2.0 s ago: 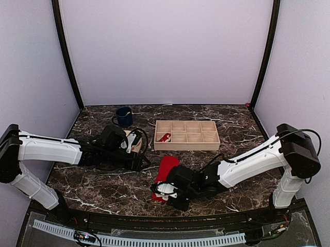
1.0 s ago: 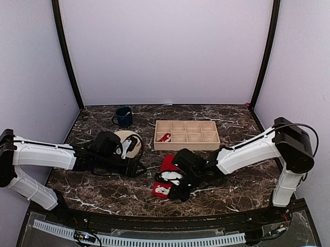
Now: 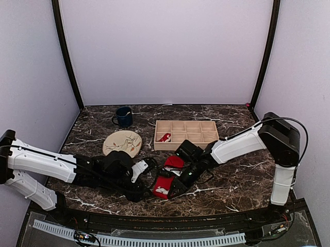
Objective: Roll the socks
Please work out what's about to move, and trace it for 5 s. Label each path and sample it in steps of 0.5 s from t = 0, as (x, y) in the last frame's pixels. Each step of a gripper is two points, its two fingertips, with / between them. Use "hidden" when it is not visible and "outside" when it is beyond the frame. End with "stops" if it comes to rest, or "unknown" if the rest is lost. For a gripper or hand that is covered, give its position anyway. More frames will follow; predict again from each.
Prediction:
red sock: (169, 177) (169, 177) (170, 178) (170, 178) (171, 179) (171, 179) (172, 180) (172, 180) (173, 180) stops
robot's left gripper: (145, 186)/(153, 195) (152, 189)/(156, 200) (155, 190)/(157, 201) (158, 193)/(158, 204) (161, 191)/(161, 201) (162, 191)/(162, 200) (159, 193)/(159, 199) (160, 194)/(160, 199) (161, 198)/(161, 199) (164, 198)/(164, 200) (163, 203)/(163, 204)
robot's right gripper: (169, 197)/(169, 197) (170, 198)/(170, 198) (170, 197)/(170, 197) (171, 198)/(171, 198) (171, 199)/(171, 199) (171, 199)/(171, 199) (171, 198)/(171, 199) (170, 198)/(170, 198) (172, 200)/(172, 200) (172, 200)/(174, 200) (174, 193)/(177, 194)

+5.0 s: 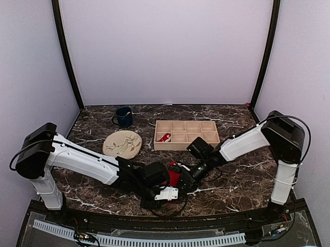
robot's left gripper: (163, 203)/(163, 204) (163, 204)/(163, 205) (165, 203)/(165, 204) (166, 203)/(166, 203) (166, 202)/(166, 202) (166, 202)/(166, 202) (166, 202)/(166, 202) (166, 202)/(166, 202) (165, 201)/(166, 202) (163, 196)/(164, 197) (161, 187)/(162, 190)
robot's right gripper: (174, 193)/(177, 194) (181, 192)/(184, 192) (186, 192)/(189, 190) (183, 199)/(186, 194) (180, 201)/(183, 194) (176, 208)/(178, 198) (177, 205)/(178, 194) (178, 202)/(178, 195) (177, 200)/(177, 200) (176, 199)/(176, 199) (176, 197)/(176, 197)

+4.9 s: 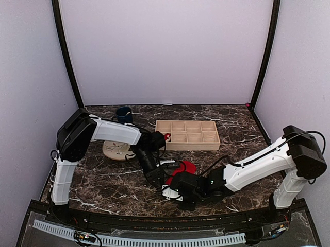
red sock: (179, 179) (178, 179) (178, 179) (177, 180) (180, 181) (181, 184) (182, 185) (183, 185) stops
robot's left gripper: (161, 189)/(163, 191) (158, 185)/(160, 188) (155, 176)/(158, 180) (153, 170)/(156, 175) (157, 176)/(159, 183) (162, 181)/(163, 190) (168, 193)/(167, 203) (167, 193)/(165, 202) (169, 195)/(167, 203) stops
robot's right gripper: (176, 198)/(176, 198) (176, 196)/(176, 196) (177, 195)/(177, 195) (176, 197)/(176, 196) (178, 198)/(178, 198) (178, 202)/(178, 202) (178, 203)/(178, 203) (179, 204)/(179, 204) (180, 205)/(180, 205) stops

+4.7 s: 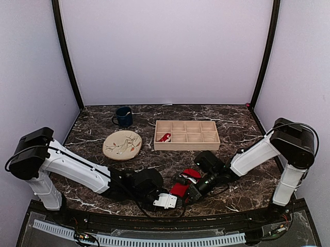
red sock: (185, 185) (186, 185) (187, 186) (187, 187) (185, 186) (183, 185) (181, 185) (179, 184) (176, 184) (173, 184) (172, 184)
robot's left gripper: (170, 197)/(168, 204) (170, 196)/(169, 204) (174, 199)/(172, 205) (177, 202)/(175, 207) (178, 203)/(177, 207) (179, 201)/(177, 205) (177, 200)/(176, 203) (174, 198)/(173, 201) (171, 199)/(171, 200) (170, 199)/(169, 200) (168, 198)/(168, 199)
robot's right gripper: (180, 206)/(181, 205) (181, 206)/(181, 206) (182, 207)/(182, 207) (182, 208)/(184, 208) (185, 203)/(188, 202) (188, 201)/(191, 200) (192, 197)/(196, 196) (198, 193)/(202, 190) (190, 200)/(193, 194) (180, 200)/(183, 193) (177, 202)/(179, 194)

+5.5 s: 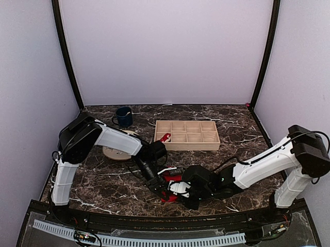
robot's left gripper: (167, 198)/(167, 199) (164, 192)/(165, 195) (161, 186)/(162, 190) (157, 180)/(159, 184) (152, 169)/(155, 175) (150, 168)/(154, 175) (157, 178)/(159, 187) (160, 187)/(160, 198) (163, 189)/(162, 199) (164, 194)/(163, 201) (166, 197)/(165, 198)

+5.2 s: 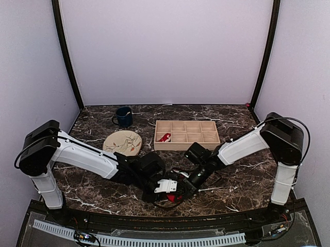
robot's left gripper: (167, 196)/(166, 198) (168, 195)/(168, 197) (167, 194)/(167, 196) (167, 195)/(167, 196) (167, 195)/(167, 196) (165, 199)/(165, 200) (164, 199)/(164, 200) (163, 200)/(163, 200) (163, 200)/(163, 200) (162, 198)/(162, 200) (157, 190)/(158, 193)
robot's right gripper: (175, 201)/(177, 200) (180, 198)/(182, 198) (182, 194)/(184, 193) (187, 190)/(190, 189) (187, 190)/(190, 186) (181, 197)/(185, 189) (176, 202)/(178, 192) (174, 203)/(176, 195) (174, 201)/(174, 199) (174, 201)/(174, 200) (172, 198)/(172, 197)

